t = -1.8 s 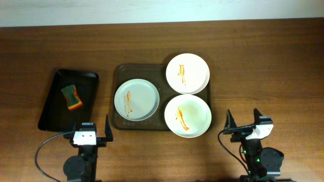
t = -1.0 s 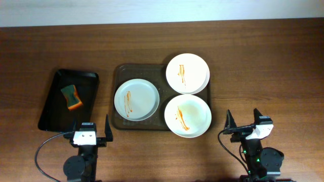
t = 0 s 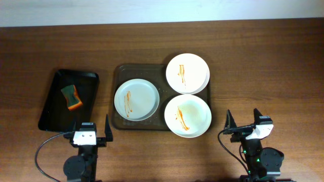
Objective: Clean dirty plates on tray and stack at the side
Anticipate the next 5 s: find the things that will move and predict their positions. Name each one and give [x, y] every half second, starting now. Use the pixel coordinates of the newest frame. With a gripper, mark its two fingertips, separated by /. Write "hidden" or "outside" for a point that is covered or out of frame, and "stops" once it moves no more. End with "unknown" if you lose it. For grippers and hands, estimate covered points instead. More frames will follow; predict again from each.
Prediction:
green and orange sponge: [72, 97] [72, 97] [72, 97] [72, 97] [72, 97] [73, 98] [91, 96] [129, 92] [134, 103] [132, 95] [117, 85]
robot's left gripper: [76, 117]/[106, 117] [87, 112]/[117, 119] [88, 73]/[114, 78] [62, 80]/[89, 72] [58, 93]/[81, 83] [64, 96]/[74, 92] [73, 95]/[73, 95] [124, 90]/[124, 90] [137, 98]/[137, 98] [134, 88]/[134, 88] [124, 64]/[124, 64]
robot's right gripper: [229, 111]/[253, 109] [223, 113]/[247, 106] [220, 62]/[242, 63] [150, 92]/[158, 90] [157, 95]/[157, 95] [157, 95]/[157, 95] [157, 95]/[157, 95] [158, 93]/[158, 93] [159, 91]/[160, 91] [159, 92]/[159, 92] [157, 96]/[162, 96]

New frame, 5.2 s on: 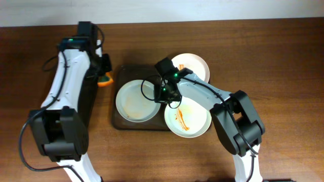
green and orange sponge: [105, 76] [89, 80] [89, 80] [90, 78] [136, 84] [129, 89] [106, 73] [91, 91] [86, 102] [100, 88] [124, 78]
pale blue plate: [138, 101] [150, 79] [143, 93] [138, 98] [141, 84] [141, 84] [141, 88] [151, 67] [149, 70] [199, 72] [241, 85]
robot's left gripper: [103, 71]/[103, 71] [84, 74]/[84, 74] [84, 74]/[84, 74] [86, 72]/[86, 72] [135, 80]/[135, 80] [123, 87]/[123, 87] [104, 67]/[104, 67] [80, 81]/[80, 81] [86, 102]/[86, 102] [76, 76]/[76, 76] [129, 76]/[129, 76]
robot's right gripper: [159, 100]/[159, 100] [165, 77]/[165, 77] [162, 87]/[162, 87] [155, 88]/[155, 88] [162, 85]/[162, 85] [162, 85]/[162, 85] [162, 88]/[162, 88] [163, 67]/[163, 67] [161, 70]/[161, 70] [187, 64]/[187, 64] [257, 93]/[265, 100]

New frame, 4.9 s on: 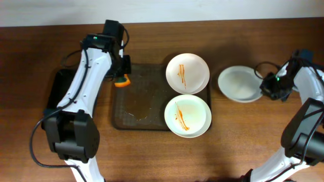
green and orange sponge: [122, 77] [133, 81] [133, 81] [132, 82] [137, 85] [142, 88] [148, 101] [147, 107] [143, 103] [148, 109] [134, 74]
cream white plate: [188, 116] [188, 116] [160, 107] [151, 102] [151, 100] [150, 99] [148, 102] [148, 103] [148, 101] stops
robot's left gripper: [120, 72]/[120, 72] [132, 76]/[132, 76] [132, 76]/[132, 76] [132, 78]/[132, 78] [137, 93]/[137, 93] [151, 105]/[151, 105] [139, 102]/[139, 102] [140, 88]/[140, 88] [143, 102]/[143, 102] [148, 106]/[148, 106] [139, 83]/[139, 83]
robot's right gripper: [261, 91]/[261, 91] [205, 111]/[213, 113] [183, 110]/[183, 110] [167, 101]/[174, 102] [169, 104]/[169, 104] stops

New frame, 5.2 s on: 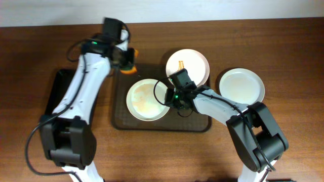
green and orange sponge: [130, 62] [122, 63] [121, 65] [120, 65] [120, 65] [120, 65] [120, 65] [121, 66] [127, 74] [140, 93] [147, 99]
cream white plate: [148, 100] [161, 86] [169, 88] [221, 83] [242, 88] stops
pinkish white plate: [188, 69] [188, 69] [188, 69] [188, 69] [188, 69] [179, 79] [163, 93] [158, 93] [157, 94] [154, 95] [153, 94]
robot's left gripper: [129, 60]/[129, 60] [119, 60]/[119, 60] [119, 61]/[119, 61] [119, 61]/[119, 61] [119, 61]/[119, 61] [119, 61]/[119, 61] [119, 62]/[119, 62] [119, 62]/[119, 62] [125, 70]/[125, 70] [148, 89]/[148, 89] [152, 96]/[152, 96]
robot's right gripper: [166, 101]/[170, 101] [182, 87]/[182, 87] [181, 85]/[181, 85] [268, 94]/[268, 94] [208, 71]/[212, 73] [191, 99]/[191, 99] [175, 85]/[184, 84] [172, 98]/[179, 100] [177, 93]/[177, 93] [173, 95]/[173, 95] [173, 95]/[173, 95]

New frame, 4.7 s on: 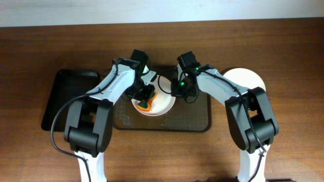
green and orange sponge: [147, 102] [148, 96] [149, 90] [149, 92] [149, 103] [152, 98] [147, 77] [140, 71] [137, 69] [132, 68] [132, 67]
pinkish white plate: [153, 96] [153, 93] [153, 91] [153, 92] [152, 98] [153, 94] [156, 90] [161, 92] [185, 84] [179, 74] [214, 79]
robot's left gripper: [147, 98]/[147, 98] [147, 85]/[147, 85] [150, 99]/[150, 99] [136, 83]/[136, 83] [153, 102]/[153, 102] [152, 96]/[152, 96] [136, 88]/[136, 88] [137, 63]/[137, 63] [136, 64]/[136, 64] [131, 63]/[131, 63] [131, 62]/[131, 62]
robot's right gripper: [173, 95]/[173, 95] [173, 94]/[173, 94] [173, 95]/[173, 95] [172, 94]/[172, 94] [172, 95]/[172, 95] [173, 93]/[173, 94] [171, 94]/[171, 94] [170, 93]/[170, 93] [204, 79]/[204, 79] [194, 76]/[194, 76] [235, 84]/[235, 84]

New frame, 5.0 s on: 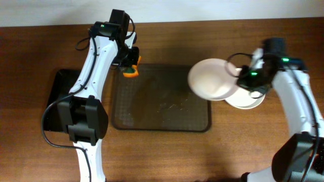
green and orange sponge: [132, 67] [100, 83] [81, 94] [82, 98] stops
pinkish white plate: [214, 79] [232, 85] [242, 88] stops
robot's left gripper: [131, 62]/[131, 62] [119, 69]/[119, 69] [63, 97]/[86, 87] [61, 54]/[91, 46] [61, 54]/[91, 46] [61, 54]/[91, 46] [61, 54]/[91, 46] [61, 54]/[91, 46] [35, 45]/[69, 34] [60, 96]/[90, 90] [69, 118]/[98, 113]
robot's right gripper: [235, 84]/[235, 84] [252, 92]/[260, 98] [222, 82]/[233, 86] [237, 64]/[263, 70] [256, 86]/[290, 90] [233, 101]/[261, 98] [224, 112]/[249, 109] stops

